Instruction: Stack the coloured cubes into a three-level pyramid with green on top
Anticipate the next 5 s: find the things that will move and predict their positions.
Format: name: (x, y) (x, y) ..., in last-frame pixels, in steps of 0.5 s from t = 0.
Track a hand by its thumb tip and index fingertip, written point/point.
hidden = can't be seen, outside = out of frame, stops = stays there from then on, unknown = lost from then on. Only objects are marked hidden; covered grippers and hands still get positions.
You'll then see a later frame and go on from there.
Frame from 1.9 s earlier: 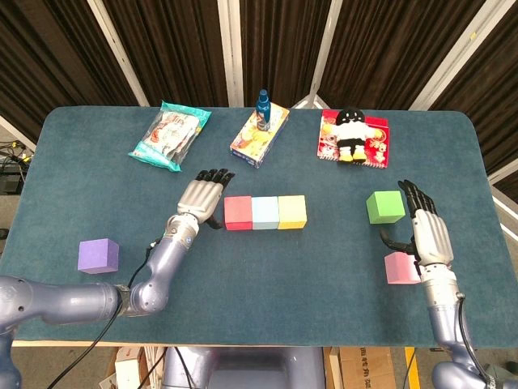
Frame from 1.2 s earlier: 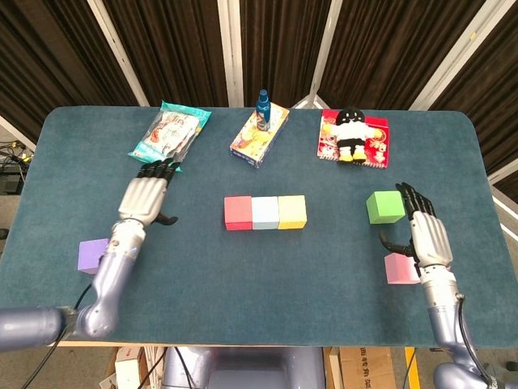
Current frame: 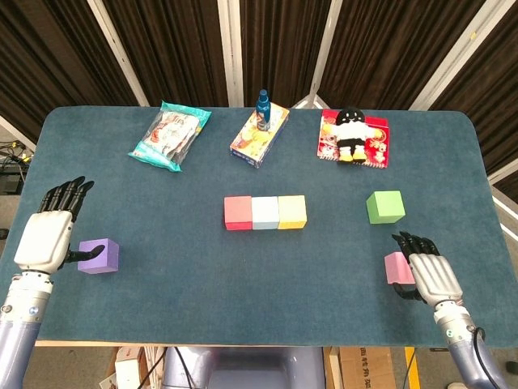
pink cube: (402, 268) (402, 268) (403, 268) (399, 263) (359, 224) (309, 210) (274, 201) (272, 201) (274, 201) (277, 202) (280, 201)
right robot hand: (394, 284)/(393, 235) (399, 286)/(395, 238) (406, 283)/(401, 238) (401, 278)/(399, 232) (363, 241)/(359, 189) (313, 226)/(307, 175) (275, 216)/(271, 169) (270, 217)/(268, 169) (272, 218)/(272, 169) (275, 217)/(275, 169) (278, 217)/(278, 169)

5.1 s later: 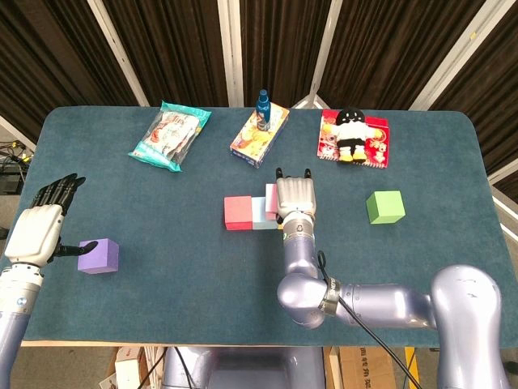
robot's right hand: (285, 200) (285, 203) (285, 201) (288, 203) (285, 201) (282, 194) (283, 193) (277, 192) (277, 195) stops

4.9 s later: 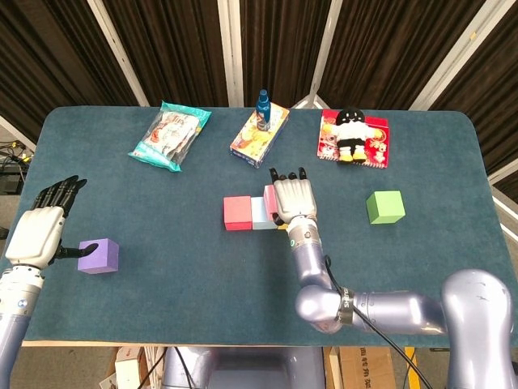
left robot hand: (98, 245)/(86, 180) (98, 245)/(86, 180) (98, 245)/(86, 180) (97, 245)/(86, 180) (97, 245)/(86, 180) (97, 245)/(86, 180) (97, 246)/(86, 181) (97, 246)/(85, 181) (101, 251)/(92, 188) (102, 265)/(97, 205) (105, 272)/(104, 215)
right robot hand: (274, 216)/(272, 169) (273, 215)/(270, 168) (273, 217)/(272, 169) (274, 217)/(273, 169) (276, 218)/(276, 170) (277, 222)/(277, 174) (283, 223)/(282, 174) (304, 219)/(305, 169) (376, 244)/(386, 194) (400, 249)/(415, 199) (400, 248)/(416, 199)

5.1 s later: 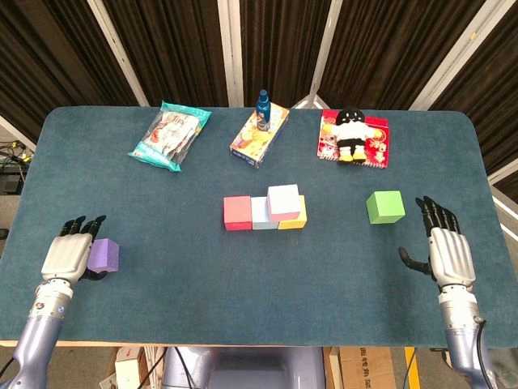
purple cube: (99, 256) (99, 256) (99, 256) (100, 257) (108, 250) (145, 224) (187, 212) (220, 200) (244, 199) (253, 201) (255, 203)
left robot hand: (106, 272)/(105, 216) (97, 276)/(99, 223) (96, 276)/(102, 224) (96, 272)/(105, 224) (104, 266)/(113, 215) (142, 240)/(155, 186) (183, 227)/(198, 174) (217, 214)/(231, 164) (244, 212)/(257, 163) (253, 214)/(266, 165) (255, 215)/(268, 167)
right robot hand: (400, 248)/(416, 199) (398, 249)/(414, 200) (397, 250)/(412, 202) (395, 251)/(410, 203) (393, 252)/(408, 203) (398, 246)/(414, 197) (403, 239)/(424, 191) (406, 237)/(428, 190) (406, 239)/(429, 192) stops

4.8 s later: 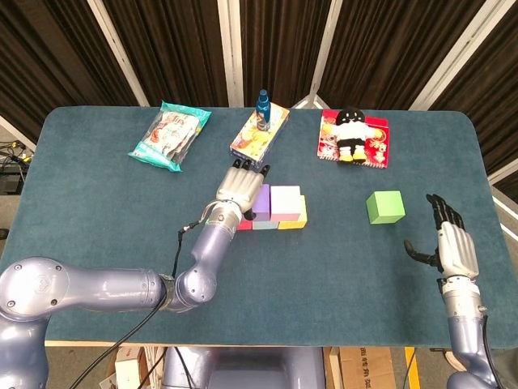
left robot hand: (255, 215)/(269, 166) (254, 216)/(268, 168) (256, 216)/(270, 168) (257, 216)/(270, 169) (254, 216)/(268, 169) (251, 218)/(266, 169) (242, 217)/(257, 167) (249, 220)/(265, 169) (238, 218)/(255, 165) (228, 214)/(244, 160) (231, 215)/(247, 163)

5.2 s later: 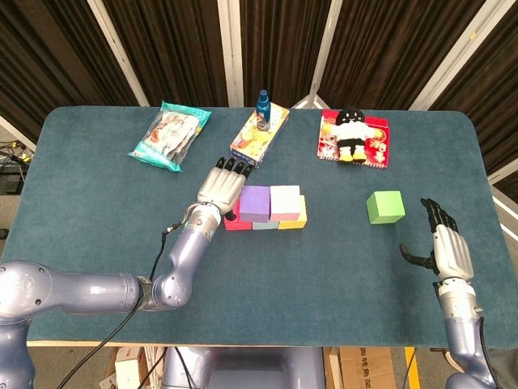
left robot hand: (234, 217)/(251, 166) (240, 218)/(258, 166) (240, 218)/(259, 166) (236, 217)/(253, 166) (234, 211)/(249, 160) (228, 207)/(244, 155) (188, 209)/(197, 148) (115, 237)/(109, 173) (89, 239)/(77, 175) stops
right robot hand: (401, 244)/(421, 199) (401, 245)/(421, 199) (400, 245)/(420, 200) (400, 246)/(419, 200) (400, 246)/(420, 201) (401, 246)/(421, 201) (400, 247)/(418, 202) (397, 249)/(412, 202) (390, 236)/(392, 189) (392, 225)/(386, 182) (394, 227)/(388, 186)

